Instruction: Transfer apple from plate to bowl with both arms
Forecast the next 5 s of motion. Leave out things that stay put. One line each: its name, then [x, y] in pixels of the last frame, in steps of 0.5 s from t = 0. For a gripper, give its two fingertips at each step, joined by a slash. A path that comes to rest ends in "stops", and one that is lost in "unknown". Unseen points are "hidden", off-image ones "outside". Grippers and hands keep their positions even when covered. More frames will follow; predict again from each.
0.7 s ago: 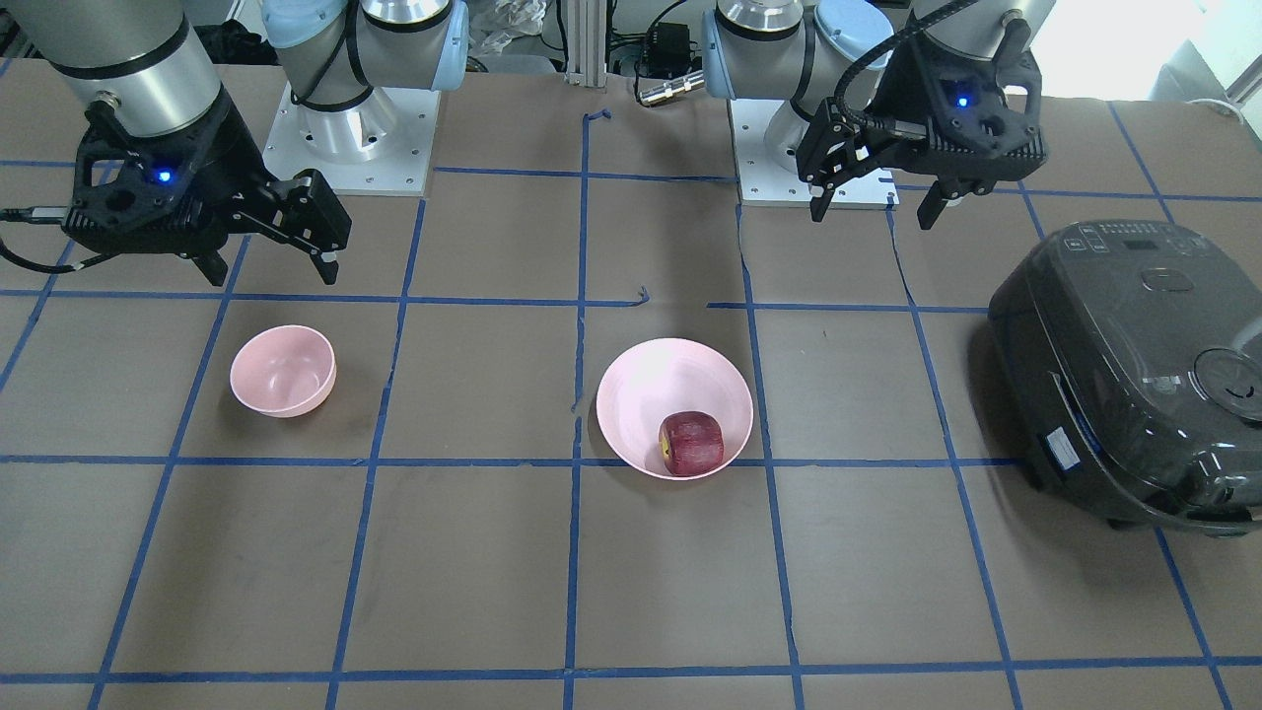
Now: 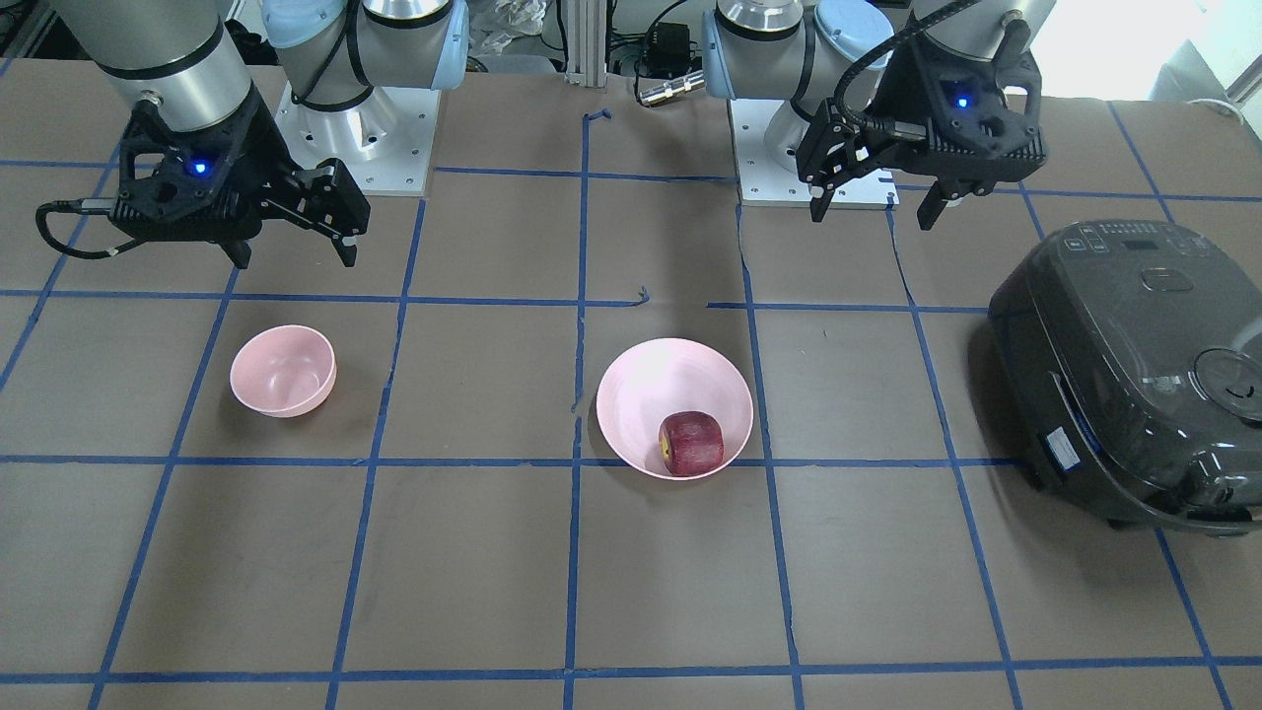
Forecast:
red apple: [690, 442] [690, 442] [690, 442] [690, 442] [690, 442] [690, 442] [690, 442] [705, 440] [699, 418] [676, 379] [653, 340]
small pink bowl: [282, 371] [282, 371] [282, 371] [282, 371] [282, 371] [282, 371] [282, 371] [282, 371] [303, 370] [340, 369] [378, 367]
robot's left gripper: [915, 224]/[818, 218] [916, 224]/[818, 218] [913, 228]/[816, 222] [893, 301]/[803, 309] [798, 396]/[721, 416] [738, 439]/[667, 451] [710, 440]/[652, 447] [735, 442]/[682, 450] [726, 397]/[666, 407] [690, 328]/[626, 344] [670, 315]/[607, 333]
robot's right gripper: [348, 260]/[252, 262] [349, 260]/[252, 263] [350, 263]/[253, 266] [347, 263]/[250, 266] [344, 268]/[247, 269] [263, 315]/[171, 305] [247, 351]/[168, 339] [264, 373]/[195, 362] [271, 382]/[216, 373] [253, 381]/[247, 380] [319, 373]/[315, 373]

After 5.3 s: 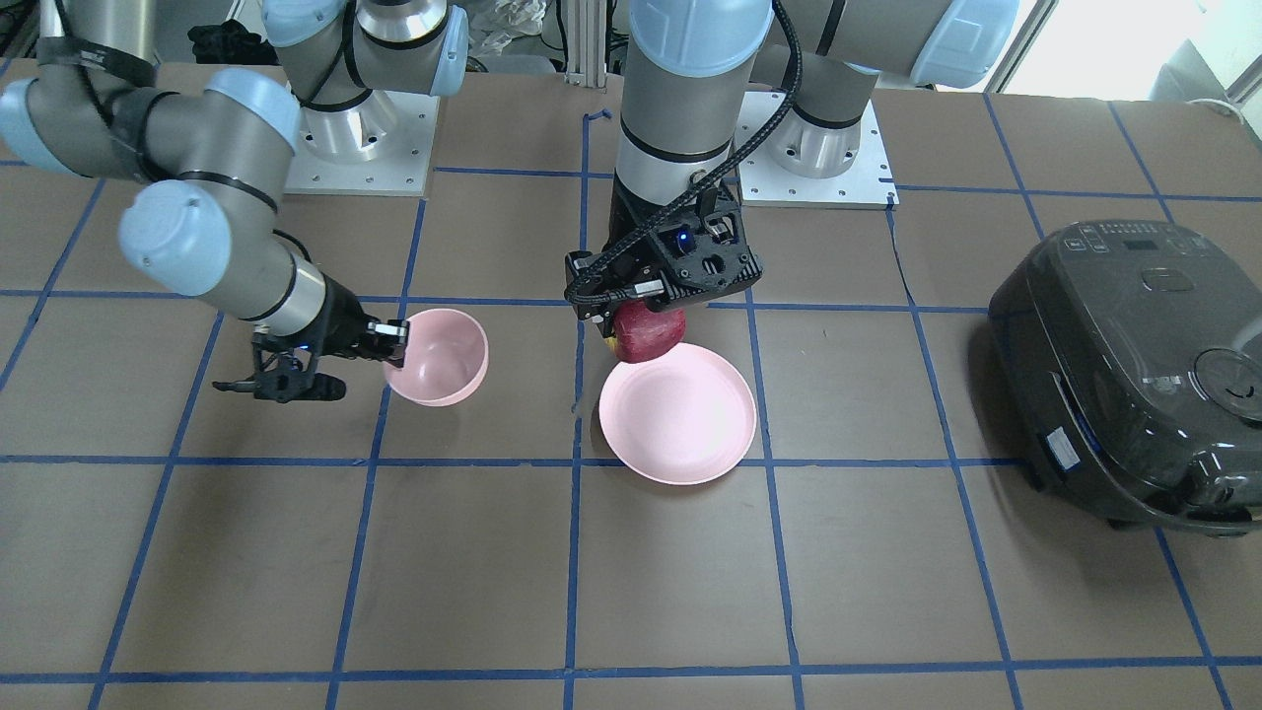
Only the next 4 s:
red apple: [647, 329] [647, 329] [616, 335] [563, 346] [523, 355] [518, 364] stops
small pink bowl: [436, 357] [486, 365] [507, 370] stops
robot's left gripper: [669, 313]/[607, 332] [669, 313]/[607, 332] [652, 311]/[593, 334] [565, 305]/[517, 336] [532, 342]/[491, 373] [526, 352]/[485, 382] [539, 353]/[474, 385] [637, 321]/[552, 339] [790, 239]/[697, 236]
robot's right gripper: [400, 359]/[397, 359] [467, 354]/[464, 355] [469, 376]/[452, 377] [374, 373]/[299, 369] [277, 342]/[192, 328] [276, 280]/[189, 268] [302, 267]/[207, 262] [336, 262]/[237, 261] [330, 252]/[230, 251]

